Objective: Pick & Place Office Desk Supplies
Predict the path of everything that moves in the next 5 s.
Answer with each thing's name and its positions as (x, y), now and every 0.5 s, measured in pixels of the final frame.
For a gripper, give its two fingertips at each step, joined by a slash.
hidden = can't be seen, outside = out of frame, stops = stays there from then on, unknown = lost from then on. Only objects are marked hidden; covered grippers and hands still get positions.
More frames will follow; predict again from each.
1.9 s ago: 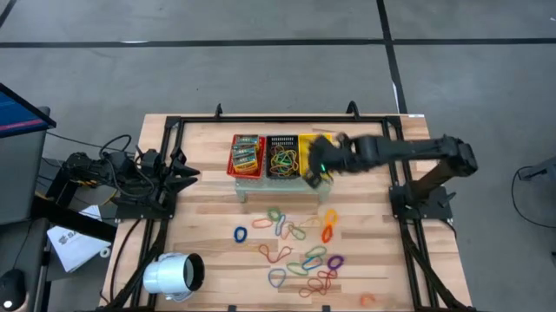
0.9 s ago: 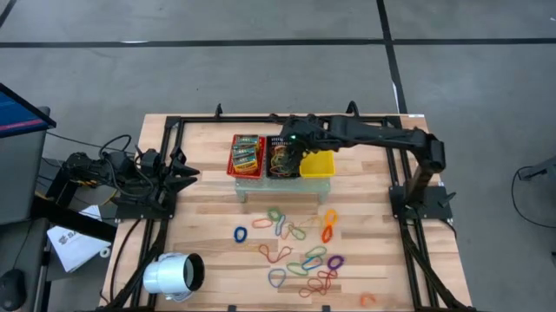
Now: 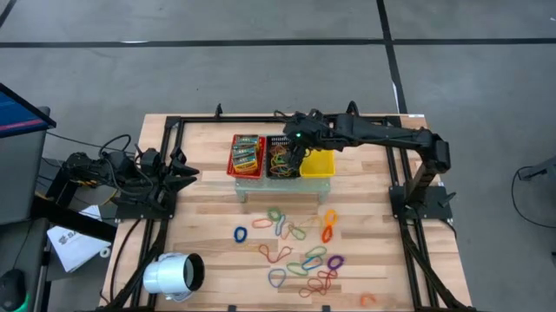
orange rubber band: (367, 300) (367, 300) hidden hidden hidden hidden (294, 146) hidden (282, 149) stops
robot's right gripper: (288, 143)/(295, 132) (321, 198)/(326, 188) (361, 296)/(369, 283) (372, 304)/(380, 291) (376, 298)/(376, 297) (352, 251)/(352, 251) (304, 157)/(304, 157) (286, 138)/(287, 136) (294, 151)/(300, 137) (339, 209)/(348, 195) (326, 225)/(335, 215)

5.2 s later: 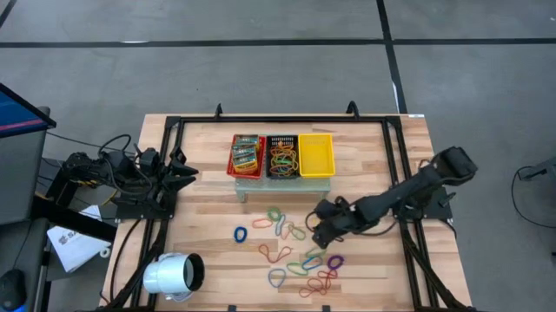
thin yellow rubber band: (310, 223) (310, 223) (308, 224) (298, 197) (288, 170) (282, 153) stops
robot's left gripper: (199, 171)/(197, 177) (199, 172)/(197, 177) (199, 172)/(197, 177) (199, 172)/(197, 177) (199, 171)/(197, 177) (199, 171)/(197, 177) (201, 172)/(199, 178) (242, 199)/(242, 205) (239, 208)/(242, 222) (236, 220)/(238, 232) (235, 227)/(235, 231)
robot's right gripper: (312, 227)/(320, 216) (314, 225)/(320, 217) (311, 227)/(312, 227) (294, 204)/(294, 203) (288, 145)/(288, 145) (285, 138)/(287, 136) (281, 151)/(290, 140) (304, 189)/(309, 173) (327, 205)/(335, 189) (321, 207)/(329, 191) (320, 207)/(329, 191)

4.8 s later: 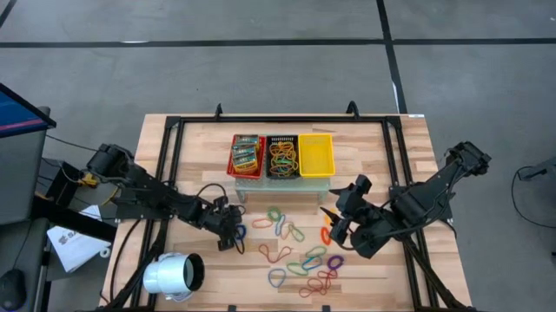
blue hair tie: (240, 231) (248, 226) (261, 216) (271, 211) (275, 211) (275, 211) hidden hidden hidden (309, 155) (309, 155)
robot's left gripper: (236, 224)/(237, 232) (239, 228)/(239, 229) (257, 212)/(257, 212) (264, 208)/(264, 208) (268, 211)/(268, 211) (269, 210)/(269, 211) stops
robot's right gripper: (321, 207)/(329, 191) (321, 205)/(330, 190) (293, 206)/(301, 192) (275, 213)/(281, 199) (273, 211)/(277, 201) (275, 208)/(275, 207) (299, 166)/(299, 166) (318, 141)/(318, 140) (315, 149)/(322, 142) (334, 183)/(343, 174) (338, 209)/(347, 204)

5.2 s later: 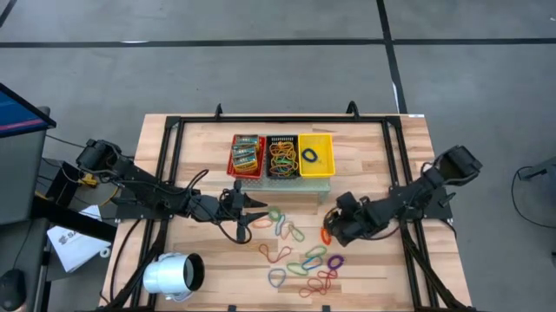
yellow-orange hair tie: (330, 217) (330, 215) (329, 216) (320, 196) (320, 176) (322, 158) (322, 148) stops
red-orange hair tie: (326, 235) (326, 235) (326, 235) (326, 235) (326, 235) (326, 235) (326, 235) (326, 235) (324, 229) (321, 215) (317, 200)
robot's left gripper: (268, 206)/(268, 213) (267, 206)/(268, 213) (267, 206)/(268, 213) (267, 206)/(268, 213) (267, 206)/(268, 213) (267, 207)/(268, 213) (267, 206)/(268, 213) (258, 201)/(258, 208) (251, 198)/(252, 205) stops
robot's right gripper: (332, 213)/(340, 208) (333, 213)/(336, 211) (333, 214)/(333, 214) (315, 197)/(315, 197) (327, 139)/(327, 138) (319, 143)/(321, 141) (319, 150)/(327, 141) (331, 215)/(339, 207) (319, 236)/(327, 227) (325, 230)/(326, 229) (315, 208)/(315, 207)

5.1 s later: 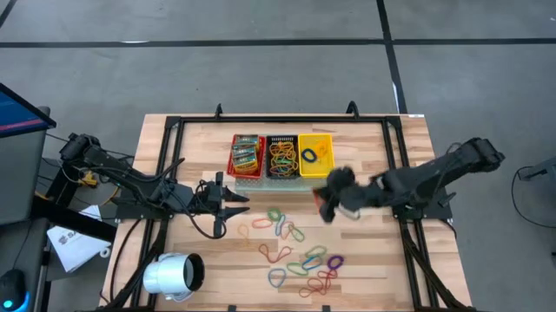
red-orange hair tie: (316, 198) (319, 148) hidden (313, 153) stops
purple hair tie: (335, 262) (335, 262) (335, 262) (335, 262) (335, 261) (335, 261) (335, 261) (338, 257) (331, 241) (319, 201) (318, 180)
robot's left gripper: (250, 200)/(250, 208) (249, 202)/(249, 208) (249, 202)/(249, 209) (240, 198)/(240, 205) (177, 170)/(177, 170) (187, 201)/(187, 201) (206, 216)/(206, 216) (209, 217)/(209, 217) (218, 194)/(218, 194) (219, 179)/(219, 179) (218, 177)/(218, 177)
robot's right gripper: (313, 191)/(314, 190) (317, 141)/(318, 140) (313, 147)/(318, 143) (319, 167)/(325, 156) (330, 221)/(335, 210) (332, 264)/(336, 251) (335, 258)/(339, 248) (341, 253)/(341, 252) (337, 240)/(337, 240) (324, 198)/(324, 198) (327, 148)/(327, 147)

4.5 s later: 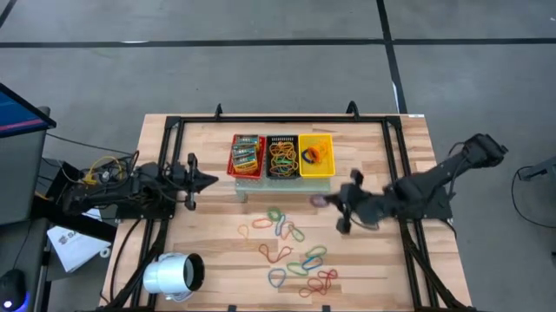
purple hair tie: (319, 201) (318, 180) (317, 160) (316, 152) stops
green rubber band: (296, 232) (296, 232) (296, 232) hidden hidden hidden hidden (296, 232) (296, 233) (303, 241) (301, 198)
robot's right gripper: (324, 198)/(324, 198) (327, 148)/(327, 147) (323, 148)/(326, 142) (321, 201)/(323, 192) (317, 254)/(318, 245) (287, 224)/(289, 216) (290, 229)/(292, 222) (296, 242)/(299, 234) (300, 239)/(300, 239) (303, 243)/(303, 243) (301, 200)/(301, 200)

